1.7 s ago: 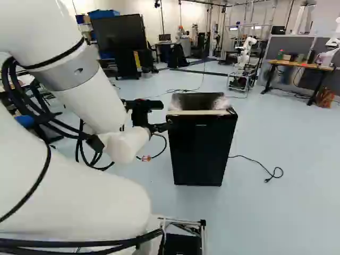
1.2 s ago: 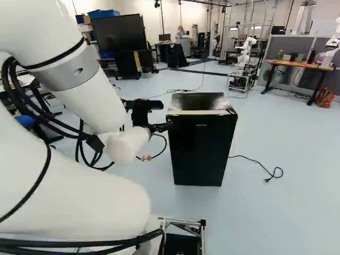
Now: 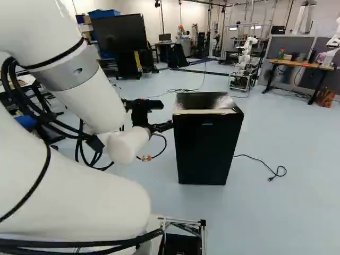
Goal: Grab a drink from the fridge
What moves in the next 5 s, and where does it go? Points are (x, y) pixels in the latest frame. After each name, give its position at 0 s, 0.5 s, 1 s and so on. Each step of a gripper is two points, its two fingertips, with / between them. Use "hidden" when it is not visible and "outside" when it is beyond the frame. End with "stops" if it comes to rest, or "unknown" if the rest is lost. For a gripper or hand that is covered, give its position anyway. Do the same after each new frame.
gripper: (172, 122)/(146, 118) (172, 122)/(146, 118) (170, 122)/(144, 118) (167, 122)/(140, 119) (164, 122)/(139, 118) (163, 123)/(140, 119) (164, 124)/(142, 120) (168, 125)/(148, 120) (172, 126)/(153, 121) (174, 126)/(157, 120) (177, 127)/(161, 120)

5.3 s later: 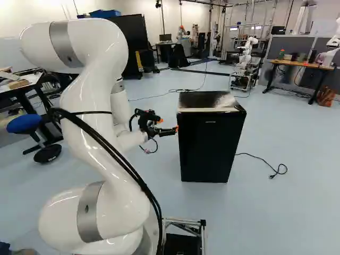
gripper: (178, 127)/(163, 120) (180, 126)/(165, 119) (182, 125)/(167, 118) (184, 124)/(169, 116) (186, 122)/(171, 114) (189, 122)/(174, 114) (191, 122)/(178, 113) (192, 123)/(178, 114) (192, 124)/(178, 115) (190, 125)/(175, 116) (185, 126)/(169, 118)

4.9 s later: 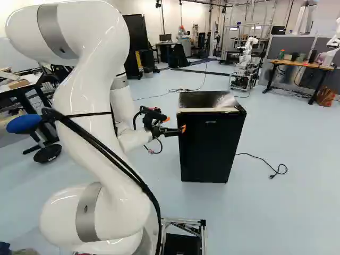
black mini fridge door: (209, 146) (209, 146) (209, 146) (209, 146) (209, 146) (209, 146) (209, 148) (210, 150) (212, 154) (215, 157) (217, 159)
gripper: (185, 126)/(169, 118) (179, 125)/(164, 118) (179, 124)/(165, 115) (180, 122)/(167, 113) (183, 124)/(172, 113) (186, 125)/(176, 114) (190, 128)/(180, 116) (194, 132)/(184, 119) (200, 137)/(190, 123) (207, 145)/(197, 129) (213, 153)/(206, 134)

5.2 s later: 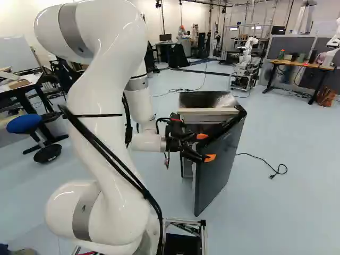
black mini fridge door: (218, 160) (223, 163) (228, 167) (235, 169) (243, 171) (250, 171) (256, 171) (261, 171) (265, 171) stops
red soda can: hidden (227, 135) (229, 136) (233, 137) (237, 138) hidden hidden hidden hidden hidden hidden
red soda can: hidden hidden (226, 155) (232, 156) (241, 159) (249, 160) (256, 161) (262, 161) (267, 161) stops
red soda can: hidden hidden hidden hidden (233, 175) (237, 176) (242, 176) (247, 177) (251, 176) stops
gripper: (216, 156)/(208, 136) (224, 166)/(219, 144) (234, 178)/(229, 151) (245, 185)/(241, 156) (256, 188)/(255, 158) (264, 185)/(265, 155) (271, 179)/(274, 151) (277, 175)/(280, 147) (282, 172)/(280, 144) (284, 168)/(275, 141) (280, 161)/(264, 137)

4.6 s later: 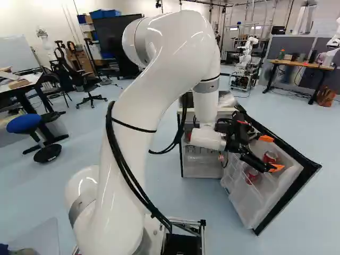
gripper: (285, 167)/(274, 140) (278, 160)/(262, 136) (269, 153)/(248, 132) (253, 143)/(229, 128) (239, 139)/(215, 128) (227, 137)/(202, 130) (214, 135)/(190, 131) (211, 137)/(187, 134) (210, 138)/(188, 135) (212, 139)/(190, 136) (213, 140)/(192, 137)

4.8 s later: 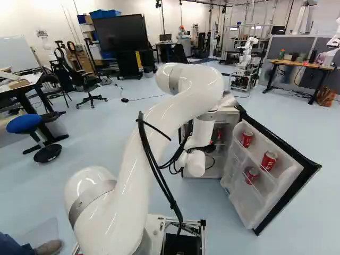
gripper: (212, 140)/(192, 137) (213, 140)/(193, 137) (214, 139)/(193, 137) (215, 139)/(194, 137) (217, 137)/(197, 136) (218, 136)/(199, 135) (219, 136)/(200, 134) (219, 136)/(201, 134) (219, 135)/(202, 134) (216, 135)/(206, 134) (215, 134)/(206, 133)

